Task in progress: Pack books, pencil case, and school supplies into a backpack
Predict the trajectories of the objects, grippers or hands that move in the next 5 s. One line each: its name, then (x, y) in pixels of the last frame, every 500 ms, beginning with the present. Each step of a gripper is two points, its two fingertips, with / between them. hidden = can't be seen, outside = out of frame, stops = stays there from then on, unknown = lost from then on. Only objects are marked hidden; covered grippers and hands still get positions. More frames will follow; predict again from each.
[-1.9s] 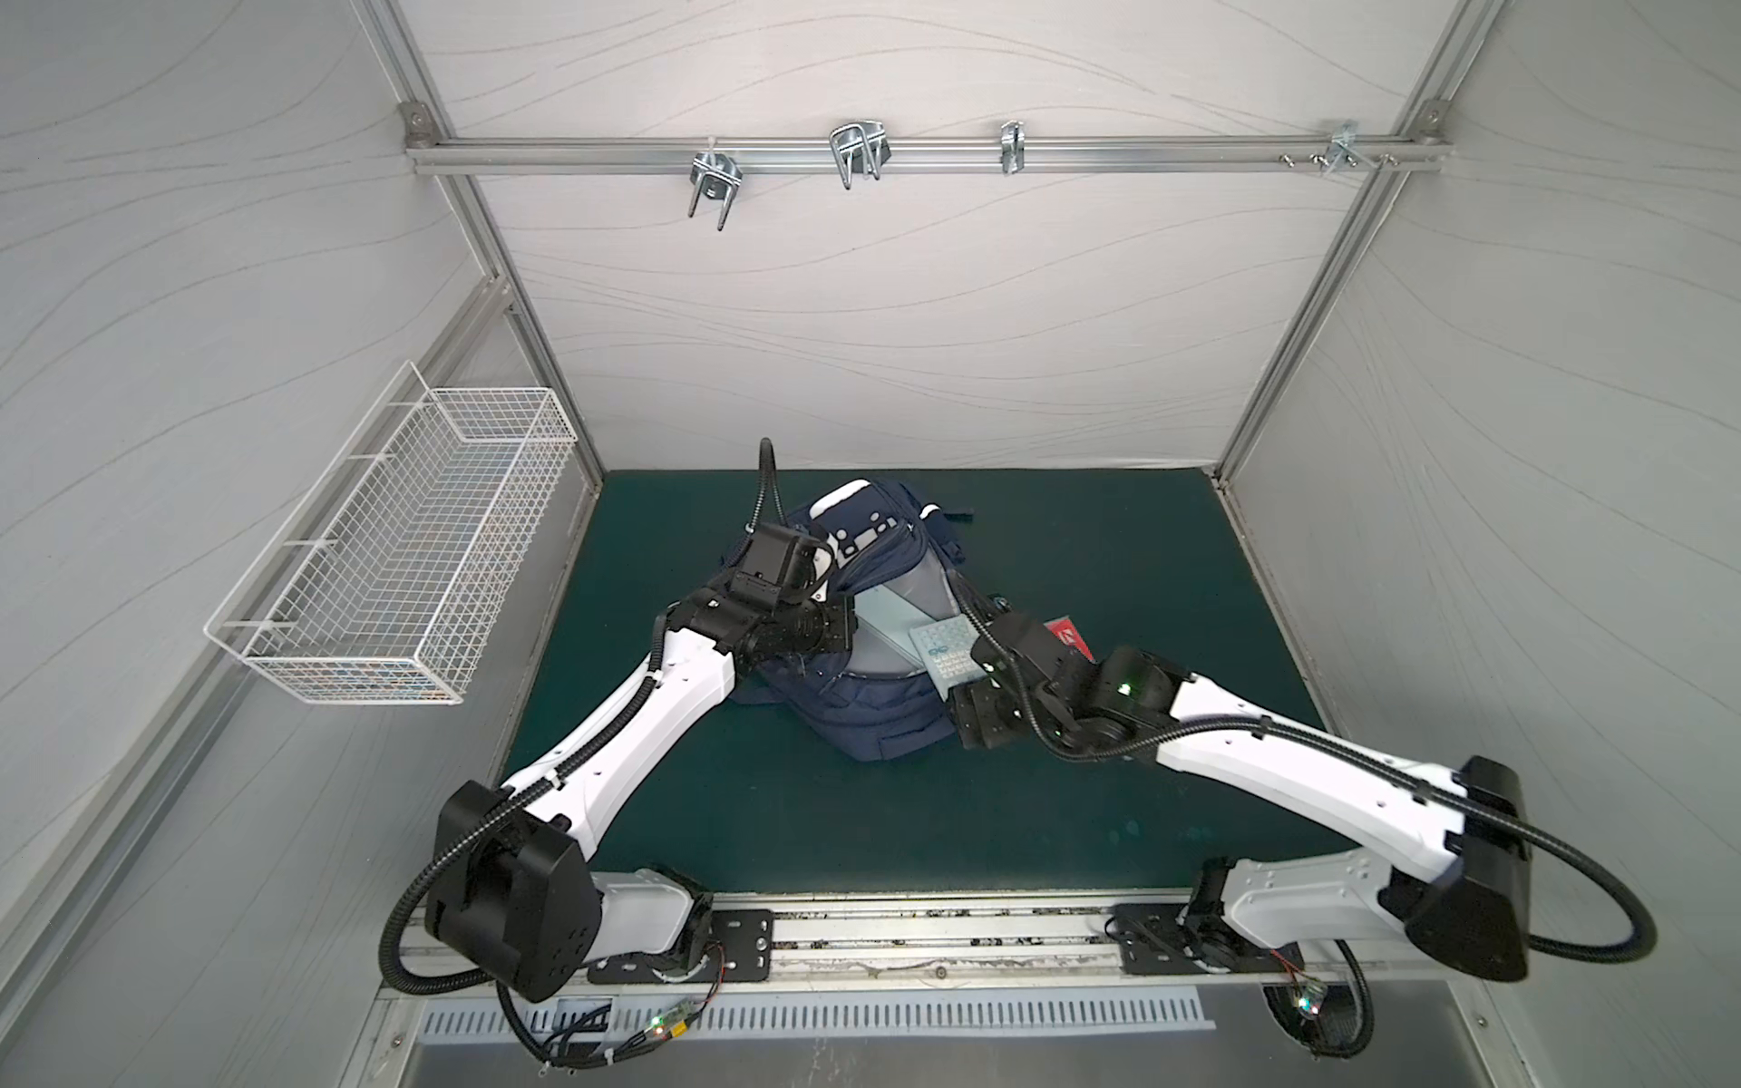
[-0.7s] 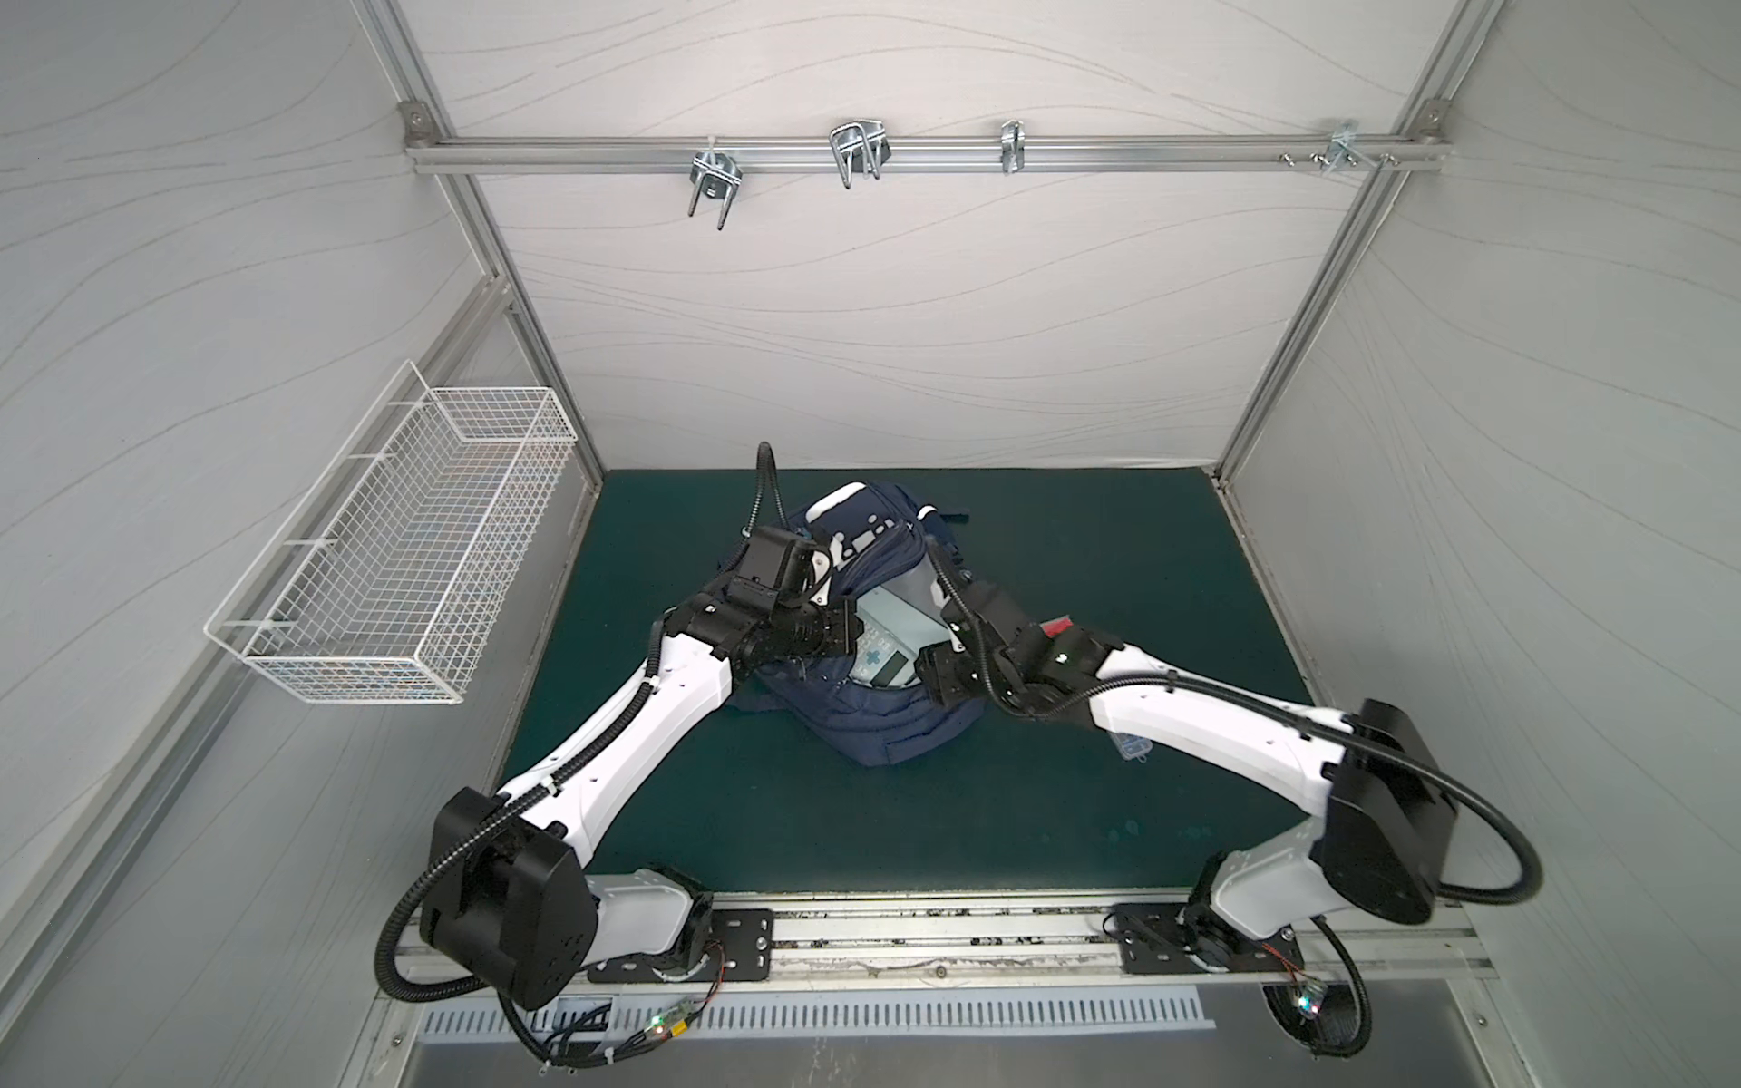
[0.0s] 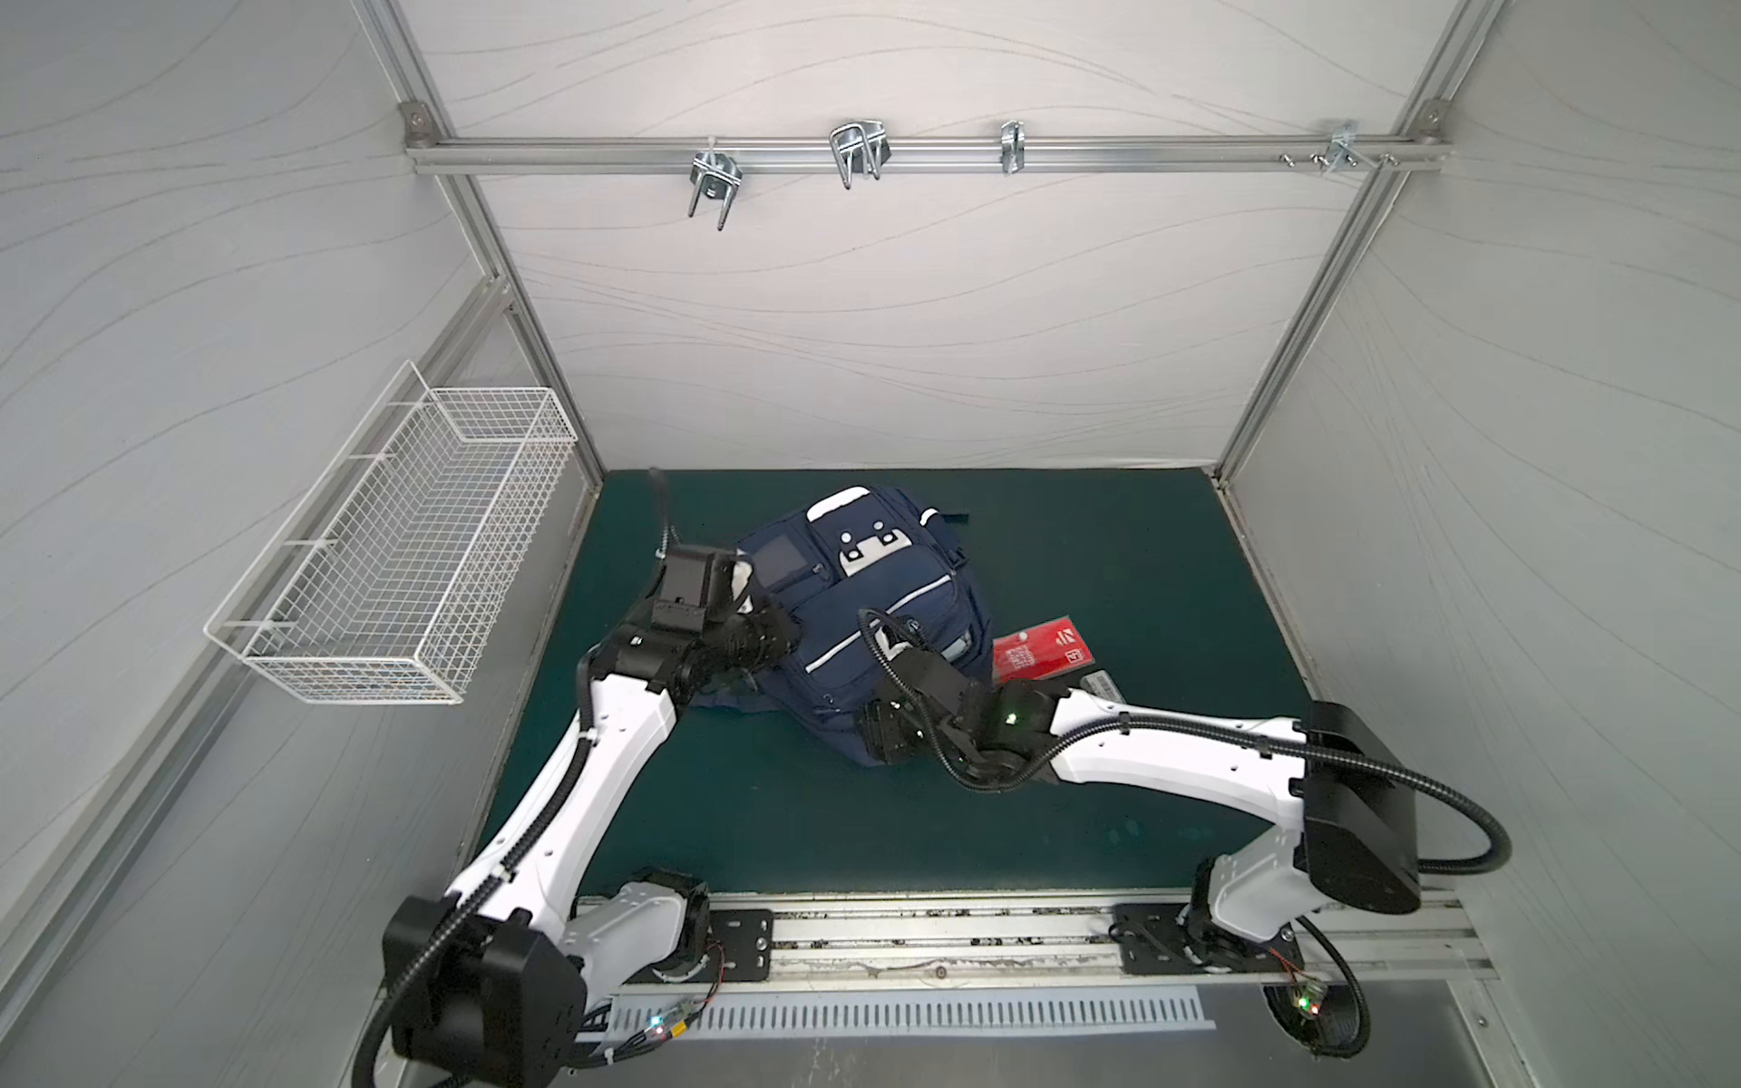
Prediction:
left gripper: (797, 626)/(794, 645) (781, 694)/(778, 710) (783, 694)/(781, 707) (782, 695)/(779, 709) (789, 691)/(786, 702) (802, 666)/(800, 677) (807, 660)/(804, 670) stops
right gripper: (860, 718)/(870, 740) (852, 669)/(860, 691) (843, 677)/(852, 696) (843, 673)/(851, 691) (857, 653)/(862, 664) (854, 636)/(860, 647) (854, 634)/(860, 645) (854, 623)/(862, 638) (848, 685)/(854, 713) (835, 689)/(842, 715) (822, 673)/(829, 695)

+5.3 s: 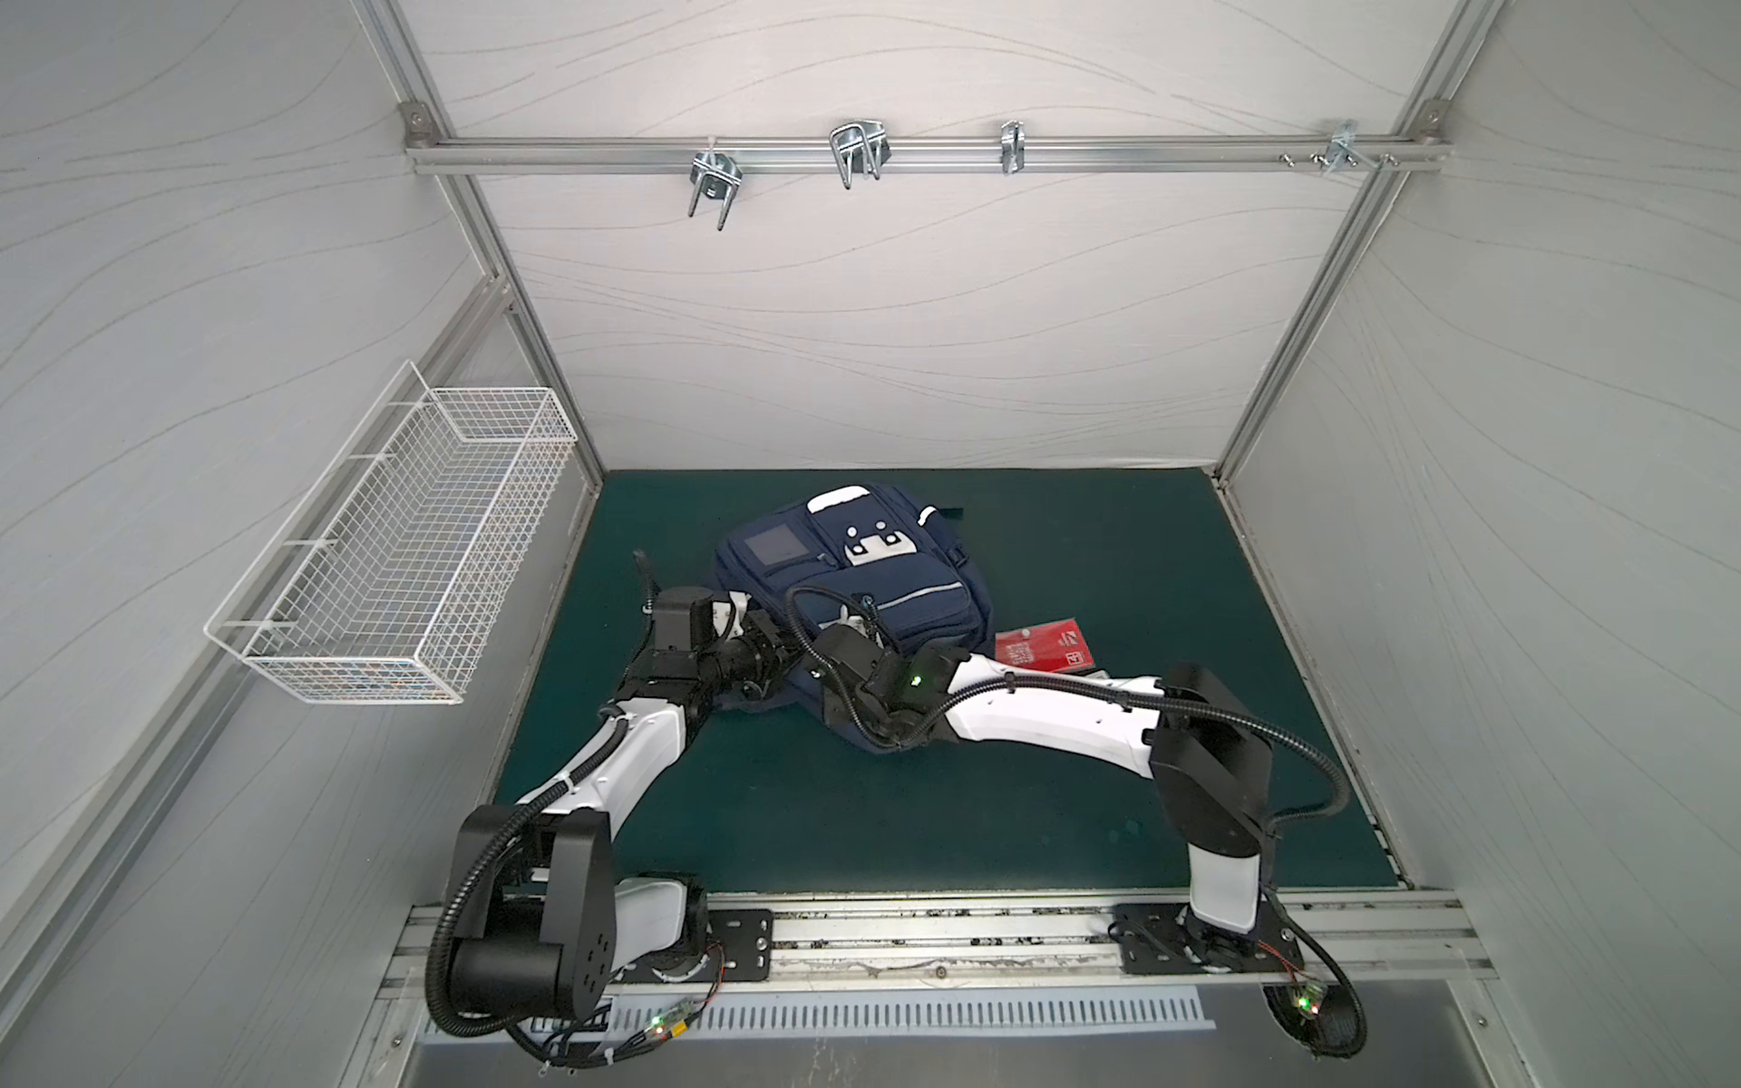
navy blue backpack: (857, 617) (858, 622) (861, 632) (864, 643) (869, 656) (875, 657) (879, 661) (879, 666) (889, 672) stops
left gripper: (802, 647)/(800, 658) (808, 652)/(805, 663) (810, 658)/(807, 669) (788, 654)/(784, 668) (772, 652)/(766, 675) (810, 692)/(801, 715) (818, 708)/(809, 731) (783, 691)/(778, 707) (841, 707)/(830, 732) (862, 710)/(852, 732) (857, 689)/(848, 707)
right gripper: (813, 664)/(822, 683) (841, 677)/(848, 701) (906, 695)/(912, 722) (920, 703)/(926, 720) (890, 723)/(896, 737) (895, 733)/(900, 747) (919, 731)/(924, 745) (971, 710)/(977, 724) (960, 726)/(966, 740) (958, 729)/(963, 743) (974, 700)/(978, 714)

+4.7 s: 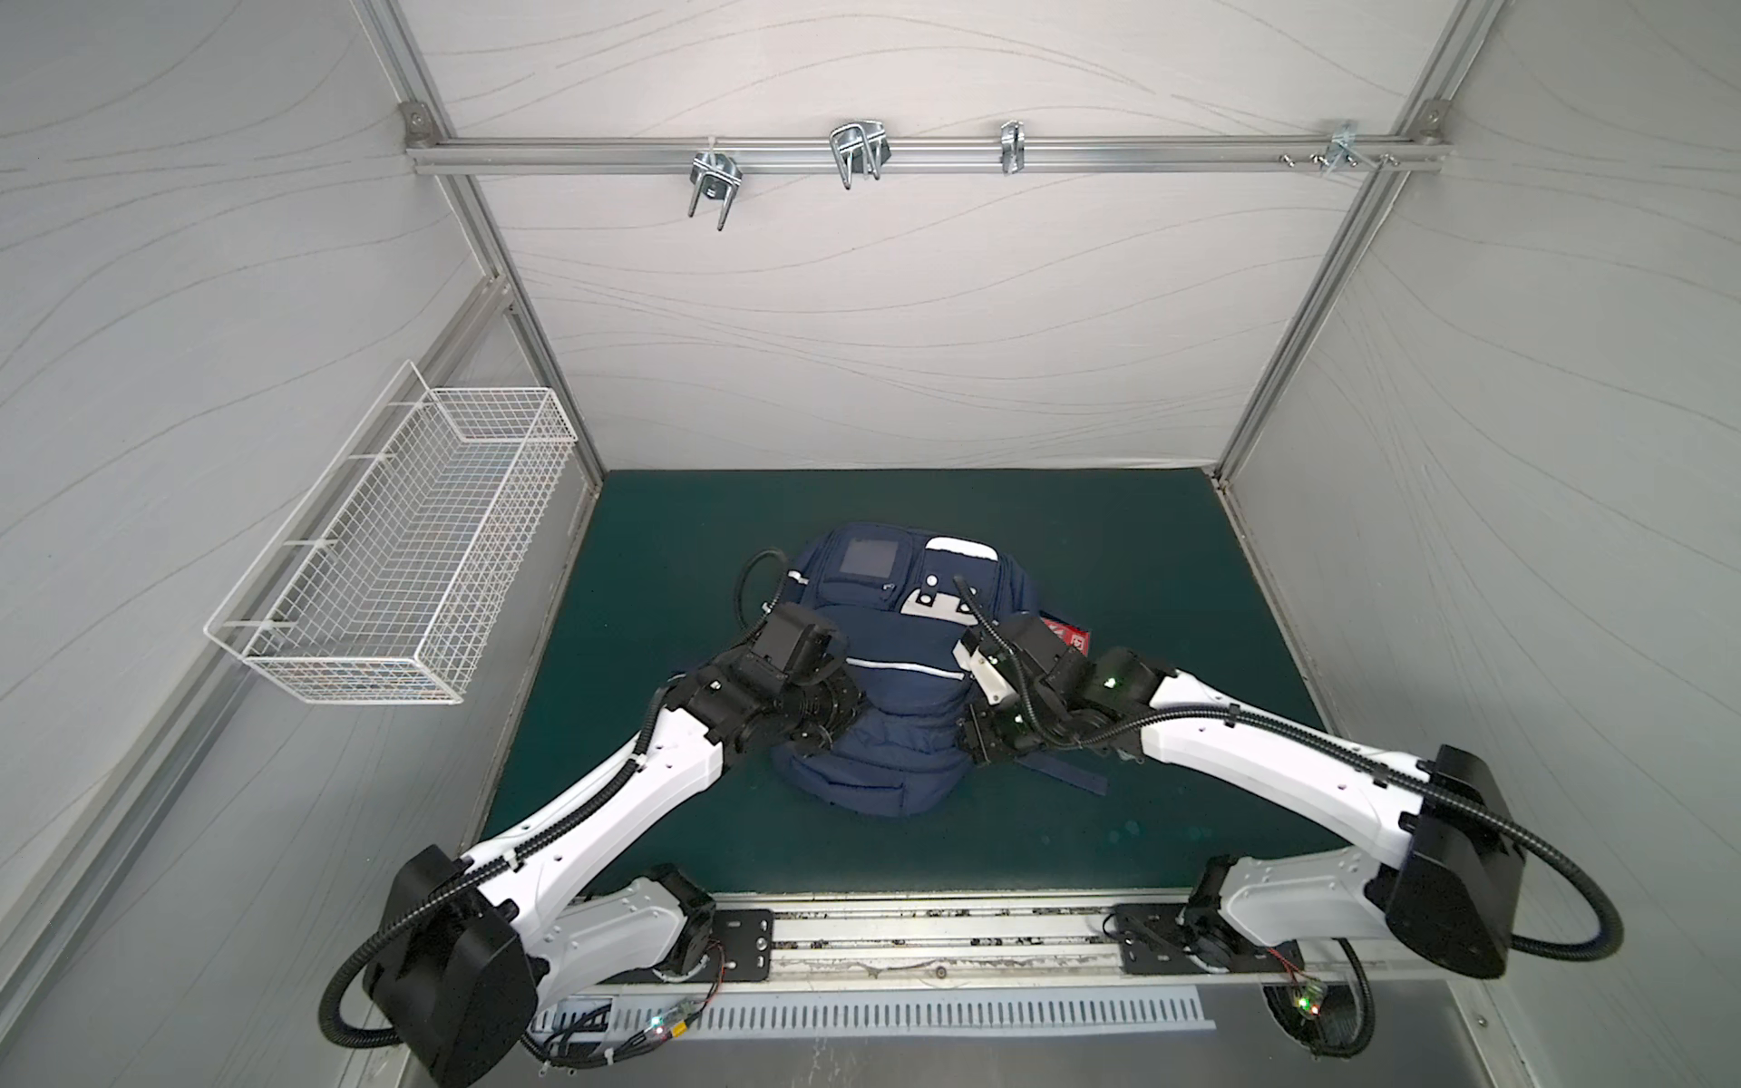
left gripper: (868, 696)/(857, 718) (851, 685)/(844, 701) (840, 686)/(835, 699) (836, 694)/(831, 707) (835, 696)/(830, 710) (835, 696)/(830, 710) (835, 696)/(830, 710) (835, 696)/(830, 710) (840, 694)/(835, 707) (832, 693)/(827, 706) (779, 686)/(774, 700)
right gripper: (960, 726)/(966, 740) (981, 687)/(984, 701) (993, 666)/(996, 680) (1000, 659)/(1003, 680) (977, 660)/(982, 682) (946, 668)/(953, 681) (943, 679)/(948, 690) (931, 700)/(937, 711) (923, 717)/(928, 728) (934, 718)/(942, 734) (942, 715)/(950, 732)

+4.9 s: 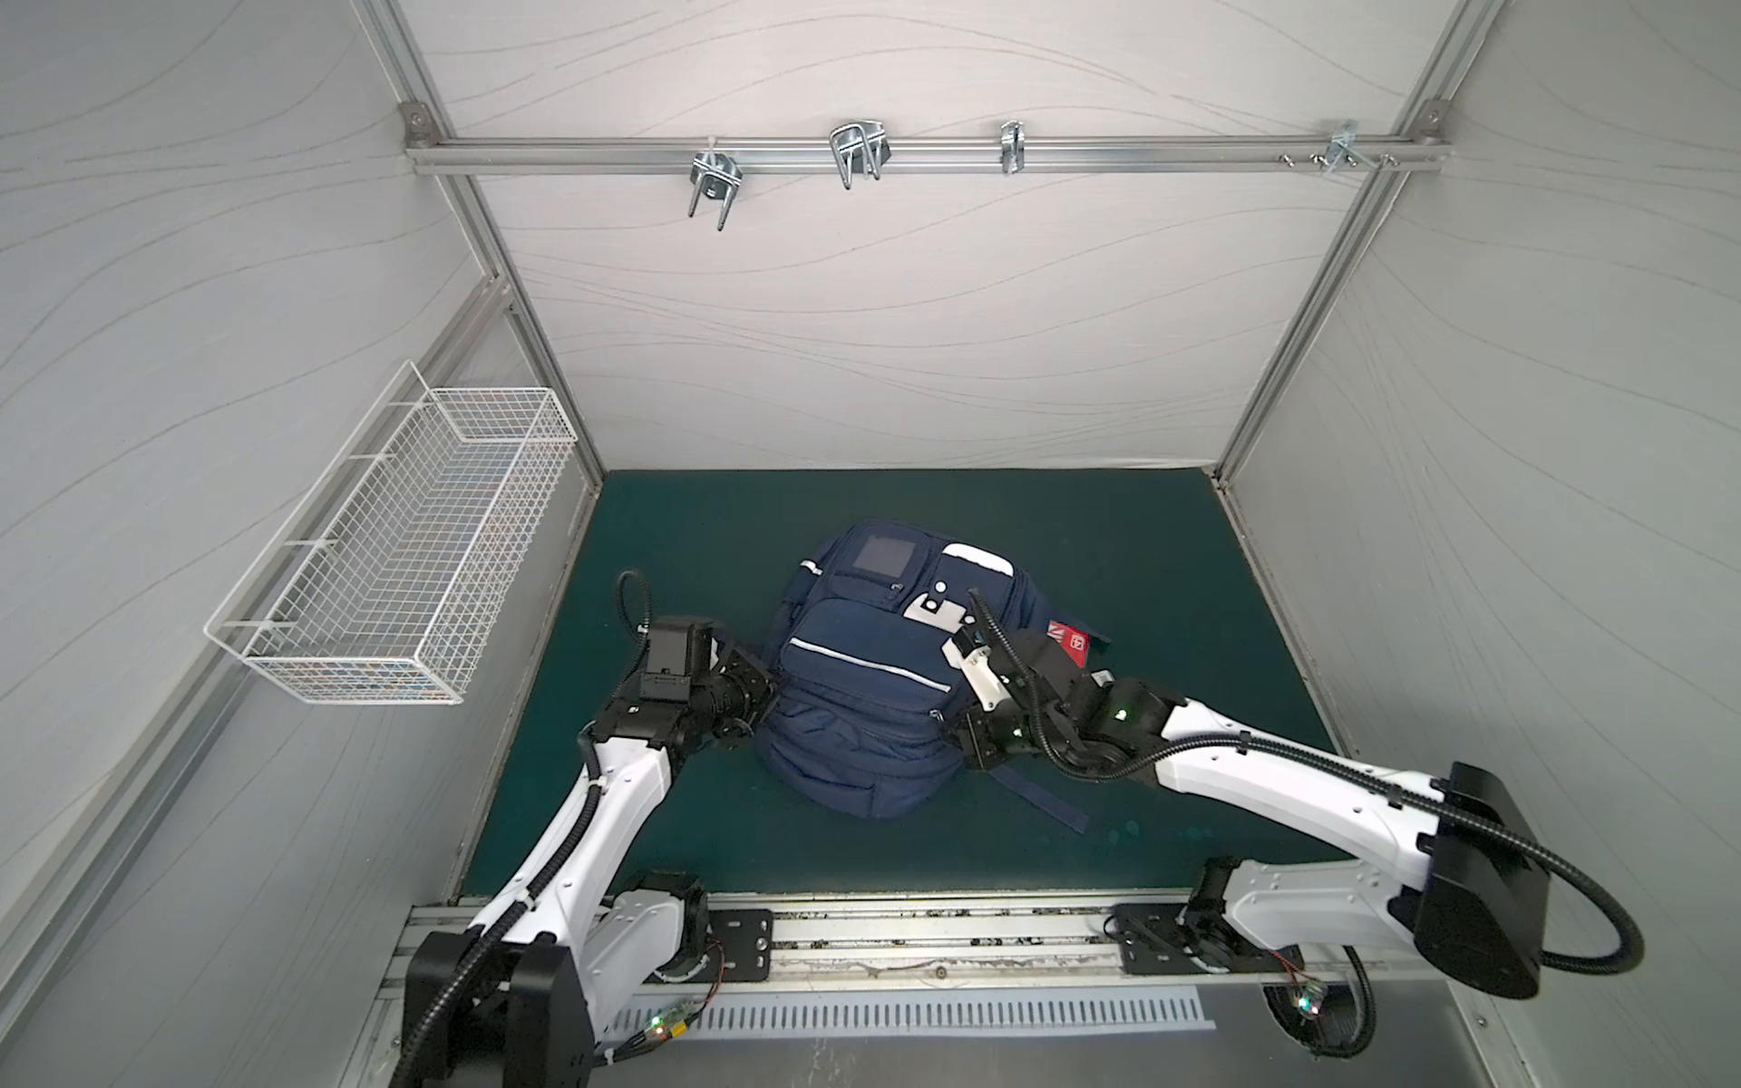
left gripper: (778, 685)/(772, 699) (786, 691)/(781, 704) (797, 698)/(792, 711) (808, 704)/(802, 718) (807, 689)/(805, 700) (814, 679)/(811, 690) (821, 685)/(819, 696) (813, 693)/(812, 704) (805, 700)/(805, 710) (808, 706)/(808, 717) (811, 713)/(811, 724)
right gripper: (941, 715)/(949, 732) (944, 715)/(952, 732) (894, 700)/(903, 717) (843, 685)/(854, 702) (865, 687)/(873, 700) (865, 689)/(873, 703) (866, 691)/(875, 704) (833, 686)/(843, 700) (806, 679)/(817, 693) (855, 690)/(864, 707) (930, 709)/(936, 729)

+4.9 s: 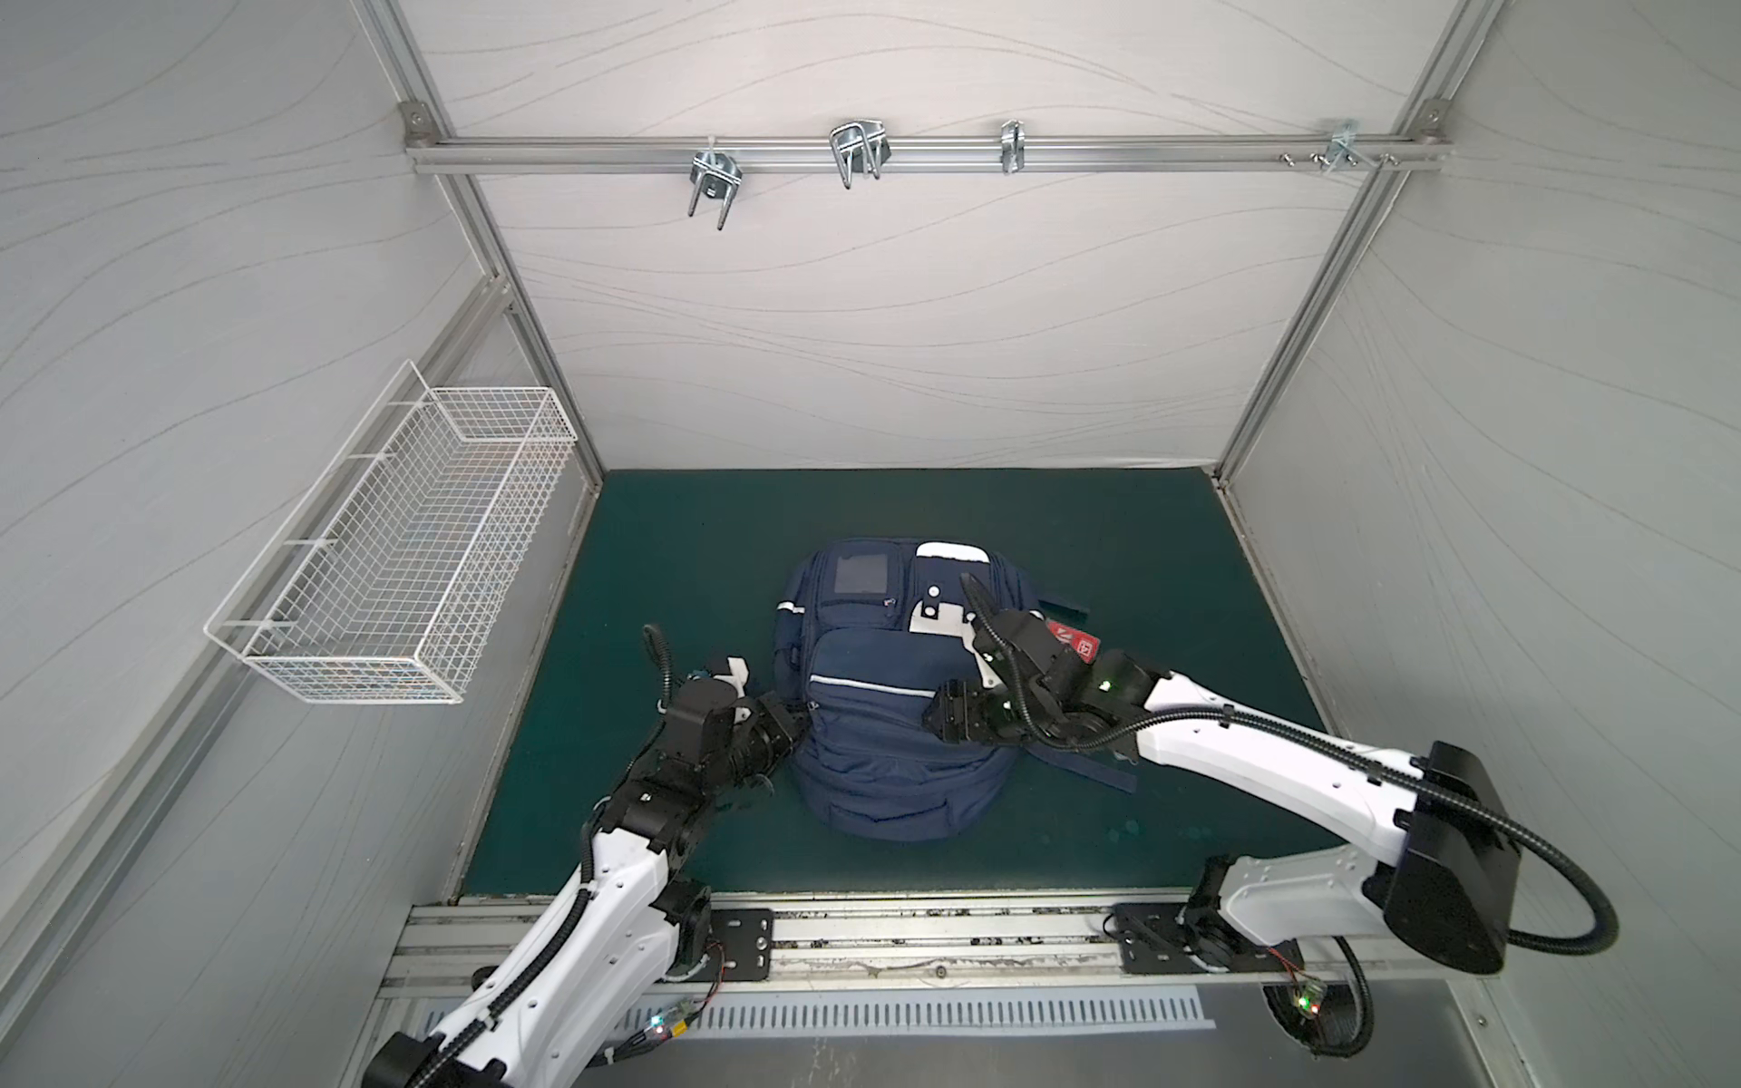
clear plastic stationery case: (1118, 718) hidden (1118, 718) (1118, 718) (1118, 718) (1118, 718) (1118, 718) (1107, 718) (1051, 716) (994, 714) (945, 704)
left gripper: (811, 713)/(811, 724) (811, 713)/(811, 724) (815, 709)/(814, 722) (850, 693)/(846, 716) (916, 671)/(905, 714) (887, 639)/(877, 682) stops
right gripper: (925, 707)/(930, 729) (952, 716)/(958, 731) (978, 691)/(983, 704) (991, 635)/(997, 647) (990, 630)/(996, 644) (1017, 623)/(1027, 641) (1059, 652)/(1078, 664) (1089, 693)/(1118, 695) (1037, 687)/(1061, 691) (985, 682)/(1005, 686) (941, 670)/(956, 677)

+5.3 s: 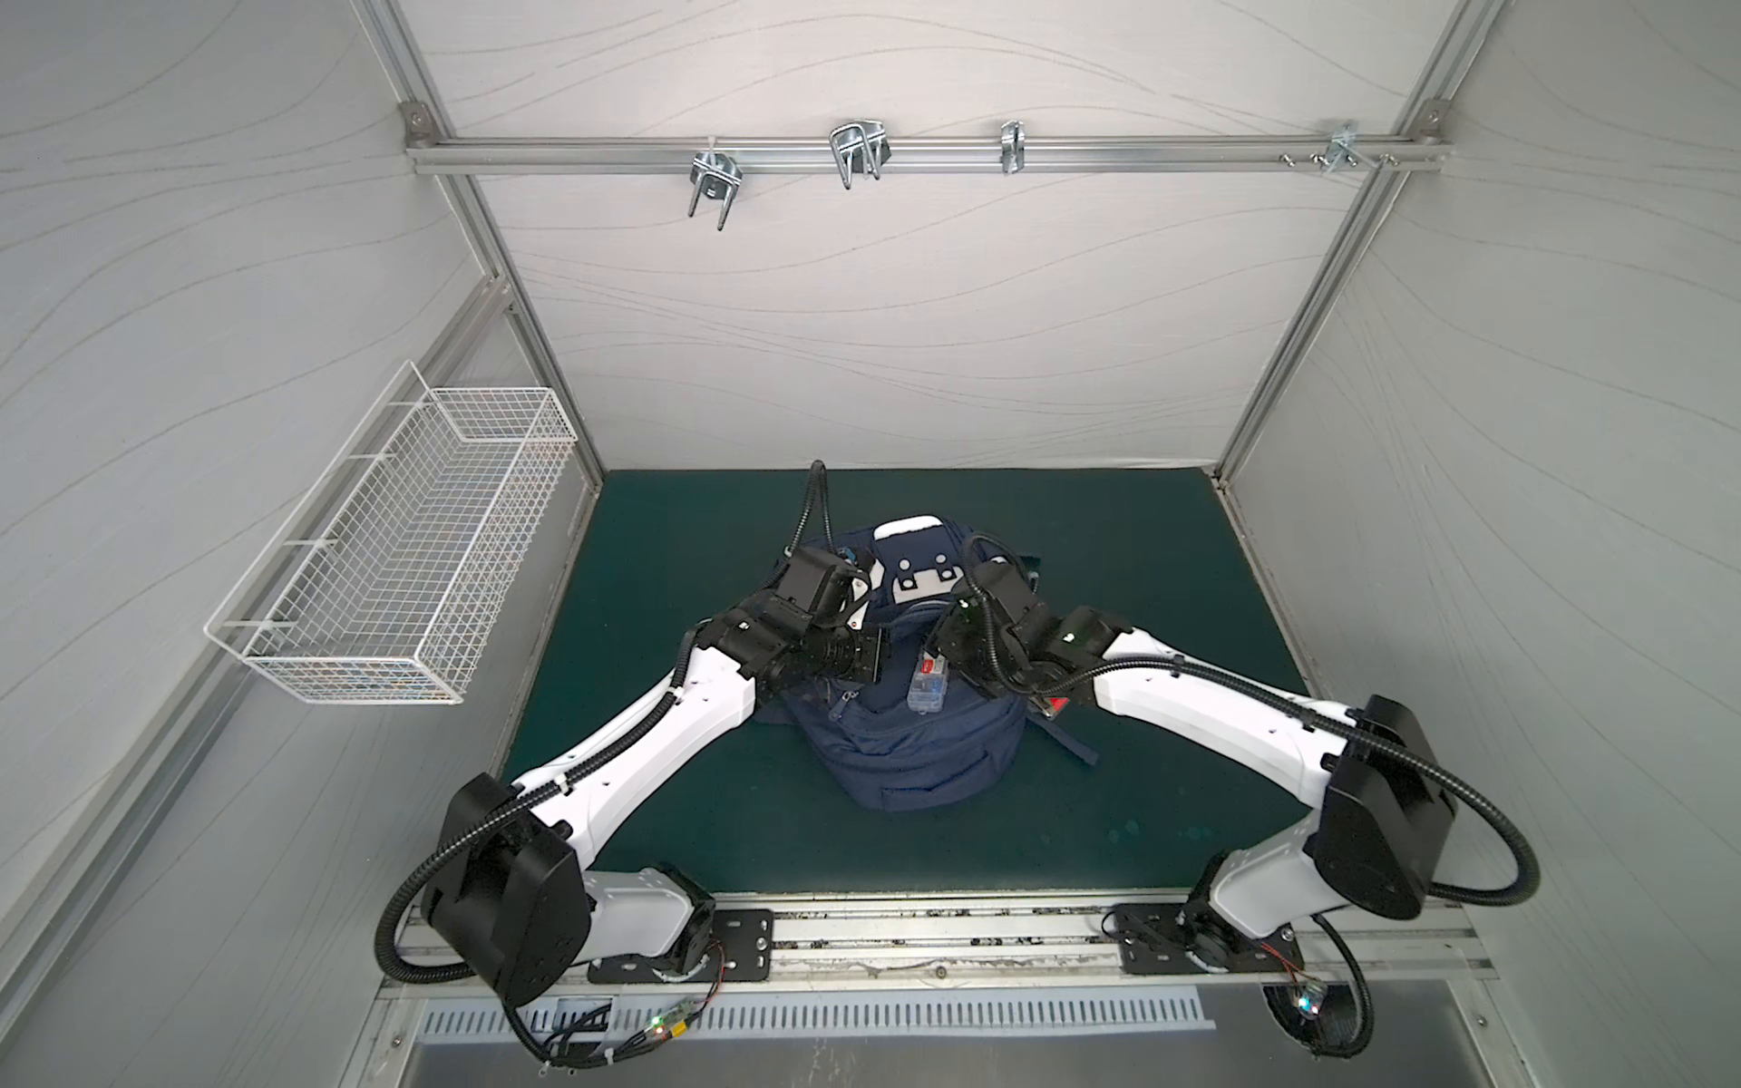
navy blue backpack: (903, 661) (903, 661) (903, 661) (902, 661) (901, 661) (900, 661) (900, 661) (900, 661) (900, 661) (866, 663) (835, 654)
clear plastic stationery case: (930, 677) (900, 650) (895, 653) (892, 653) (888, 653) (887, 653) (887, 653) (887, 653) (887, 653) (844, 645) (809, 634)
left gripper: (881, 642)/(876, 680) (881, 642)/(876, 680) (881, 642)/(876, 683) (877, 643)/(870, 684) (872, 644)/(865, 685) (870, 645)/(862, 685) (870, 645)/(862, 685) (870, 645)/(862, 685) (870, 645)/(862, 685) (822, 625)/(822, 666) (793, 613)/(797, 653)
right gripper: (930, 650)/(944, 658) (933, 647)/(944, 669) (1083, 615)/(1104, 639) (1061, 628)/(1089, 651) (1040, 642)/(1073, 662) (1049, 643)/(1081, 665) (1080, 636)/(1104, 664) (1088, 612)/(1113, 639) (1083, 609)/(1110, 631) (1059, 662)/(1096, 680) (1037, 691)/(1079, 704)

